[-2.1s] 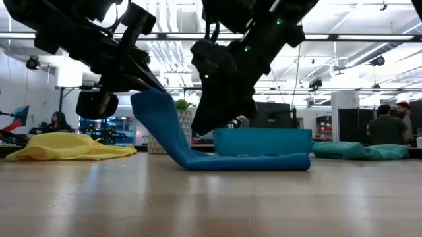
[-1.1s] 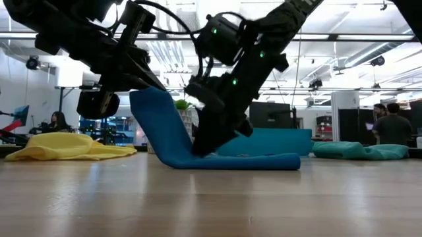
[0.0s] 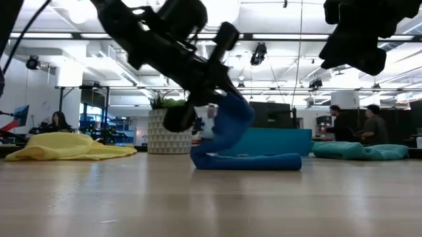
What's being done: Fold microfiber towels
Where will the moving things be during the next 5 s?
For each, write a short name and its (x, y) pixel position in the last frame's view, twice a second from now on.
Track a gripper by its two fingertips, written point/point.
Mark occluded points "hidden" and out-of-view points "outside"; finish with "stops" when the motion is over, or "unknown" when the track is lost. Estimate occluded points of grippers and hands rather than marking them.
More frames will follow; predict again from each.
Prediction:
blue microfiber towel: (236, 145) (247, 152) (249, 154) (250, 156) (251, 157) (251, 157) (251, 157) (258, 157) stops
robot's left gripper: (248, 108)/(248, 108) (259, 133)/(260, 132) (239, 107)/(251, 87) (166, 96)/(170, 89) (137, 85)/(138, 75) (147, 87)/(147, 78) (202, 127)/(201, 126) (213, 166)/(213, 166) (215, 166)/(215, 166) (217, 165)/(217, 165) (218, 164)/(218, 164)
robot's right gripper: (321, 59)/(323, 66) (324, 54)/(324, 62) (312, 57)/(314, 64) (253, 97)/(256, 103) (240, 135)/(248, 136) (235, 139)/(246, 140) (236, 130)/(246, 132) (238, 134)/(247, 136) (247, 145)/(254, 145) (244, 147)/(250, 147) (247, 151)/(252, 150)

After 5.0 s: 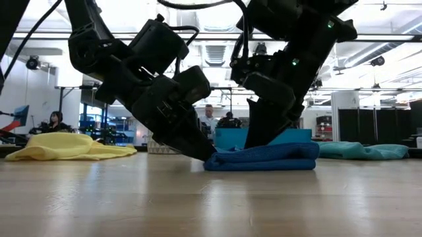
blue microfiber towel: (262, 157) (261, 157) (258, 157) (258, 156) (256, 157) (255, 157) (254, 157) (251, 153) (247, 142) (224, 78) (231, 84)
robot's left gripper: (218, 164)/(218, 164) (218, 164)/(218, 164) (217, 165)/(217, 165) (215, 164)/(215, 164) (220, 96)/(220, 96) (196, 84)/(196, 84) (183, 86)/(183, 86) (174, 91)/(174, 91) (186, 62)/(186, 62) (178, 23)/(178, 23) (181, 31)/(181, 31)
robot's right gripper: (247, 151)/(252, 150) (244, 149)/(244, 149) (254, 154)/(254, 154) (269, 134)/(269, 134) (266, 113)/(266, 113) (257, 97)/(255, 102) (270, 151)/(260, 151) (264, 183)/(260, 178) (247, 127)/(247, 127) (228, 44)/(228, 44) (235, 61)/(235, 61)

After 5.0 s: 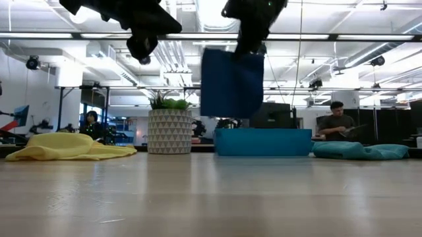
blue microfiber towel: (231, 84) (236, 108) (241, 131) (242, 138) (243, 140) (243, 142) (244, 145) stops
robot's left gripper: (181, 31)/(181, 31) (184, 40)/(184, 40) (185, 45)/(185, 45) (185, 47)/(185, 47) (185, 47)/(185, 47) (185, 47)/(185, 47) (185, 49)/(185, 49) (187, 57)/(187, 57) (190, 56)/(190, 56) stops
robot's right gripper: (235, 61)/(235, 61) (238, 84)/(238, 84) (238, 119)/(238, 119) (242, 129)/(242, 129) (244, 129)/(243, 129) (253, 121)/(252, 122) (254, 148)/(254, 148) (241, 137)/(241, 137) (244, 118)/(244, 118) (304, 98)/(304, 98) (323, 123)/(328, 129)

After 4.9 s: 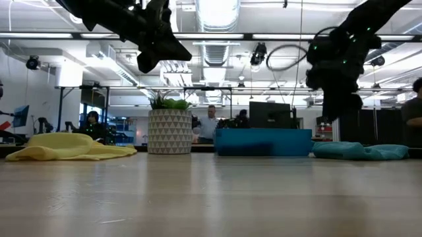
teal microfiber towel: (359, 151) (354, 146) (350, 141) (345, 131) (334, 106) (308, 93) (315, 74) (293, 67) (287, 45) (273, 63) (225, 88)
robot's left gripper: (191, 58)/(191, 58) (191, 57)/(191, 57) (191, 57)/(191, 57) (198, 40)/(198, 40) outside outside (256, 29)/(256, 29) outside outside outside outside
robot's right gripper: (323, 117)/(328, 122) (334, 146)/(338, 150) (333, 140)/(333, 140) (325, 83)/(325, 83) (312, 7)/(312, 7) outside outside outside outside outside outside

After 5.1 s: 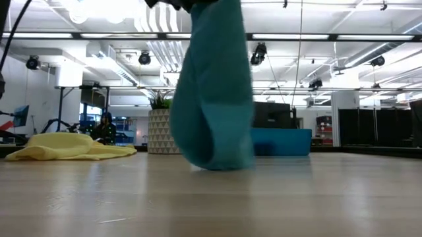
teal microfiber towel: (214, 92) (178, 100) (193, 80) (208, 100) (221, 139) (232, 166) (238, 167) (222, 147) (208, 122) (204, 103) (197, 94)
robot's left gripper: outside (200, 33)/(200, 33) (213, 13)/(213, 13) (226, 49)/(226, 49) (215, 78)/(210, 61) (177, 138)/(175, 136) (183, 161)/(181, 157) (183, 104)/(183, 104) (193, 37)/(193, 37) outside outside
robot's right gripper: outside outside (298, 9)/(298, 9) (284, 14)/(284, 14) (273, 25)/(273, 25) (243, 9)/(243, 9) (260, 14)/(260, 14) (245, 29)/(245, 29) (222, 30)/(222, 41) outside/(206, 9) outside

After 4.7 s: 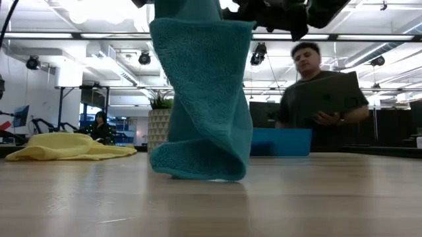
teal microfiber towel: (203, 95) (193, 93) (189, 91) (190, 89) (191, 86) (209, 97) (230, 103) (244, 125) (249, 143) (251, 158) (253, 173)
robot's left gripper: outside outside outside outside outside (173, 49)/(173, 49) (186, 47)/(186, 47) (157, 109)/(157, 109) (141, 96)/(128, 69) (120, 121)/(91, 88) (102, 131)/(42, 134)
robot's right gripper: outside/(201, 6) outside/(204, 1) (201, 33)/(198, 51) (205, 75)/(203, 83) (217, 92)/(217, 92) (271, 57)/(271, 57) (285, 51)/(285, 51) (341, 100)/(341, 100) (379, 67)/(370, 78) outside/(400, 86) outside

